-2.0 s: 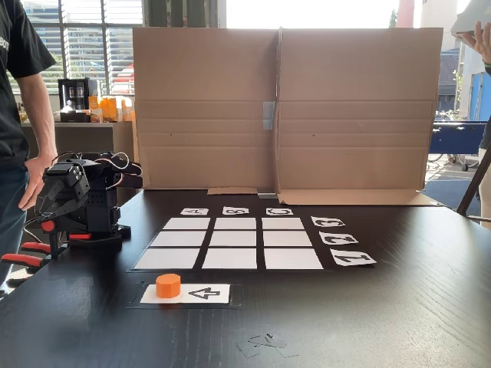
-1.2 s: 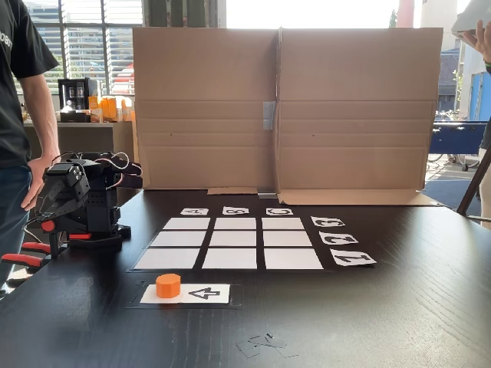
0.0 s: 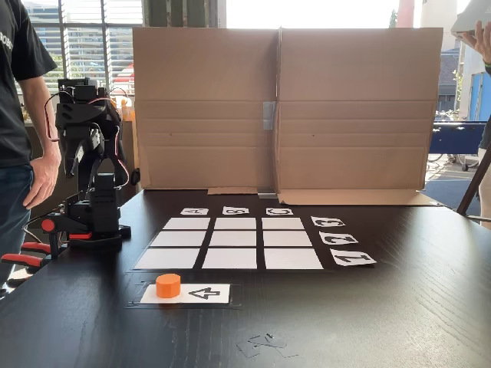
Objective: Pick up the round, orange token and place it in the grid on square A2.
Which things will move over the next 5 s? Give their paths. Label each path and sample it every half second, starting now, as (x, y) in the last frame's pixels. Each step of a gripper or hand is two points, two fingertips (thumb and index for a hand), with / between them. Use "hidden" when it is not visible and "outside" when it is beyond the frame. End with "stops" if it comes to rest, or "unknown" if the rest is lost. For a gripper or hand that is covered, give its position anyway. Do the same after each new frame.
orange token: (168, 286) (168, 286) (168, 286) (168, 286) (168, 286) (168, 286) (168, 286) (168, 286) (169, 285) (157, 262) (163, 230)
bystander's raised hand on the left: outside (3, 11)/(15, 23) (7, 43)/(26, 52) (9, 45)/(26, 53) (3, 43)/(20, 52) (1, 41)/(15, 50) (0, 41)/(12, 51) (0, 43)/(8, 52) (0, 42)/(16, 56) (0, 41)/(17, 55) (0, 41)/(13, 53)
bystander's hand on the right: (463, 35)/(479, 21) (463, 35)/(479, 22) (465, 38)/(481, 27) (470, 57)/(489, 48) outside outside outside (466, 110)/(463, 117) outside outside outside
gripper: (83, 202)/(74, 189) (109, 213)/(102, 208) (124, 230)/(119, 235) (144, 244)/(145, 255) (152, 257)/(155, 273) (164, 267)/(169, 284) (167, 276)/(173, 297) (164, 284)/(167, 303) (164, 289)/(164, 295) (151, 277)/(152, 281) (149, 235)/(156, 233)

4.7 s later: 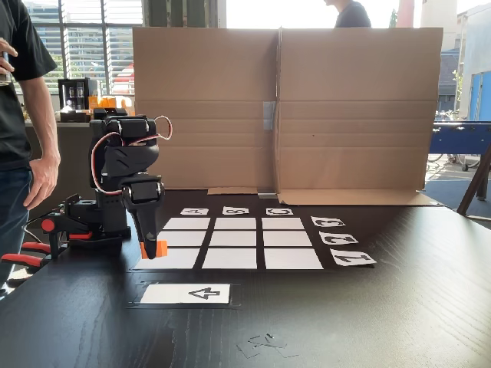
orange token: (153, 249) (172, 213) (181, 202) (180, 202) (176, 211) (173, 228) (170, 236) stops
bystander's lowered hand on the left: (31, 181)/(24, 205) (30, 182)/(21, 206) (28, 182)/(19, 206) (26, 182)/(18, 207) (24, 182)/(14, 207) (18, 185)/(5, 211) (5, 194)/(1, 221) (0, 201)/(0, 224) (0, 203)/(0, 228) (14, 198)/(8, 226) (22, 191)/(9, 220)
bystander's raised hand on the left: (0, 41)/(17, 54) (0, 41)/(10, 51) (0, 42)/(6, 50) (0, 42)/(4, 50) outside outside outside outside outside outside outside
gripper: (147, 255)/(150, 256) (160, 220)/(171, 216) (177, 210)/(190, 206) (174, 210)/(185, 207) (170, 221)/(179, 218) (172, 237)/(180, 233) (167, 246)/(174, 242) (166, 246)/(185, 238) (199, 229)/(228, 211) (208, 170)/(233, 139) (148, 127)/(155, 95)

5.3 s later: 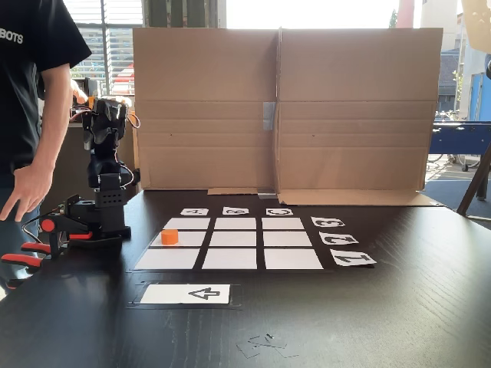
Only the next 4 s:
bystander's lowered hand on the left: (14, 190)/(0, 219) (21, 187)/(7, 215) (28, 184)/(15, 210) (37, 181)/(24, 207) (48, 181)/(35, 206) (38, 184)/(19, 210) (32, 184)/(13, 212) (25, 187)/(7, 214) (17, 188)/(0, 214)
bystander's raised hand on the left: outside outside outside (0, 39)/(8, 45) (2, 39)/(19, 49) (0, 47)/(5, 53) outside outside outside
bystander's hand on the right: outside outside outside (453, 55)/(470, 38) (458, 60)/(474, 47) (470, 51)/(476, 48) outside outside outside
gripper: (114, 131)/(114, 127) (81, 207)/(81, 207) (74, 221)/(74, 221) (61, 222)/(61, 222) (44, 222)/(44, 222) (34, 222)/(34, 222) stops

